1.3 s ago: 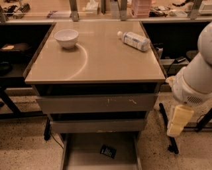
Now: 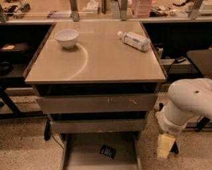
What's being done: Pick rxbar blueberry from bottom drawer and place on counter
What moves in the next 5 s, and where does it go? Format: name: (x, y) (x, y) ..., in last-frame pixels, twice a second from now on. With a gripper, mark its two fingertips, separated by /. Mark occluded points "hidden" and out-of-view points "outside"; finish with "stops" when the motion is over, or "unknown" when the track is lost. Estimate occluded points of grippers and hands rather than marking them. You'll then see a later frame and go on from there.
robot gripper: (161, 159)/(156, 114) (154, 165)/(152, 126) (150, 167)/(149, 129) (145, 168)/(145, 132) (138, 168)/(141, 135) (132, 169)/(137, 137) (128, 169)/(131, 138) (123, 169)/(126, 139) (120, 168)/(124, 140) (117, 168)/(122, 141) (113, 167)/(119, 142)

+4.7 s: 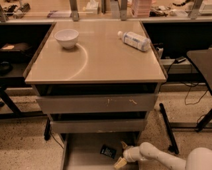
dark blue rxbar: (108, 152) (108, 152) (108, 152) (108, 152) (108, 154) (107, 157) stops
robot gripper: (116, 167)/(122, 142) (112, 167)/(118, 142) (108, 167)/(114, 142) (106, 165)/(112, 143) (106, 160)/(109, 148) (107, 155)/(107, 152) (107, 154)/(107, 152) (107, 156)/(108, 151) (106, 162)/(110, 146) (107, 167)/(112, 142) (109, 169)/(113, 143)

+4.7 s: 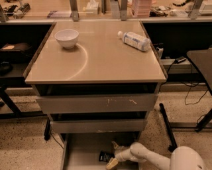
dark blue rxbar: (107, 157) (107, 157) (107, 157) (107, 157) (107, 157) (107, 158) (106, 158) (106, 161) (108, 161) (109, 161) (111, 161)
robot gripper: (108, 168)/(113, 142) (109, 169)/(114, 144) (109, 169)/(114, 145) (109, 169)/(113, 146) (107, 169)/(111, 149) (106, 169)/(110, 150) (104, 166)/(108, 153) (105, 166)/(107, 156) (107, 167)/(109, 156) (110, 168)/(110, 156) (112, 168)/(112, 156)

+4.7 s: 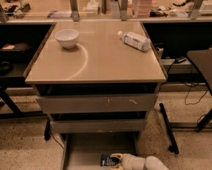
dark blue rxbar: (110, 161) (112, 161) (115, 161) (113, 157) (116, 145) (120, 136) (120, 133) (121, 130) (119, 123) (117, 111) (119, 105)
robot gripper: (110, 168)/(111, 156) (112, 169)/(113, 156) (115, 169)/(115, 156) (112, 164)/(113, 152) (115, 151)/(117, 139) (119, 142)/(120, 130) (119, 139)/(120, 127) (120, 136)/(120, 124) (118, 129)/(117, 116) (116, 118)/(116, 104) (118, 112)/(117, 99)

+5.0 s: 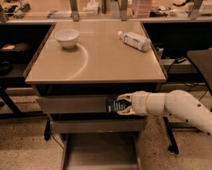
dark blue rxbar: (119, 105) (119, 111) (119, 112) (115, 86) (113, 72) (113, 62) (113, 53) (107, 39) (104, 39) (104, 41) (107, 41)
robot gripper: (118, 112)/(117, 99) (118, 118)/(118, 104) (119, 119)/(117, 104) (115, 94)/(114, 75) (113, 80)/(112, 60) (113, 71)/(112, 50) (113, 62)/(112, 41) (107, 47)/(108, 28) (103, 46)/(106, 30) (103, 47)/(106, 33) (105, 47)/(110, 34)

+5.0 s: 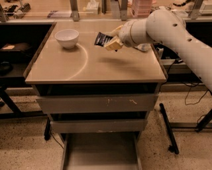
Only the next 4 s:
dark blue rxbar: (107, 41) (108, 43) (107, 45) (106, 47) (107, 51) (108, 51) (109, 53) (112, 56) (112, 56)
robot gripper: (105, 47)/(110, 34) (106, 48)/(111, 36) (105, 50)/(111, 39) (104, 52)/(110, 41) (105, 55)/(112, 44) (105, 55)/(112, 44) (106, 54)/(113, 42) (105, 56)/(116, 39) (103, 63)/(121, 34)

